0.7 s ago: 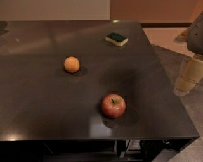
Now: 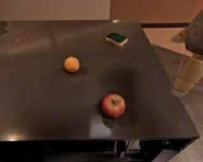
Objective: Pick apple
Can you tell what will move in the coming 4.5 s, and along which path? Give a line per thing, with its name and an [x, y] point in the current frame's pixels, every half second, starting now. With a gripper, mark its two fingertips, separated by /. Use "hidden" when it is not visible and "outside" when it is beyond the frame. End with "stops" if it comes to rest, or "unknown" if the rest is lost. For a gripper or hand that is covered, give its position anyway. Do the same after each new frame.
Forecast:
red apple: [114, 106] [114, 106] [114, 106] [114, 106] [114, 106] [114, 106] [114, 106] [114, 102] [116, 96] [118, 86]
robot gripper: [172, 40]/[177, 95] [153, 46]/[162, 103] [134, 56]/[146, 112] [119, 68]/[132, 123] [110, 79]/[124, 134] [107, 83]/[121, 134] [107, 86]/[118, 128] [109, 92]/[116, 115] [111, 85]/[118, 109] [113, 75]/[121, 99]

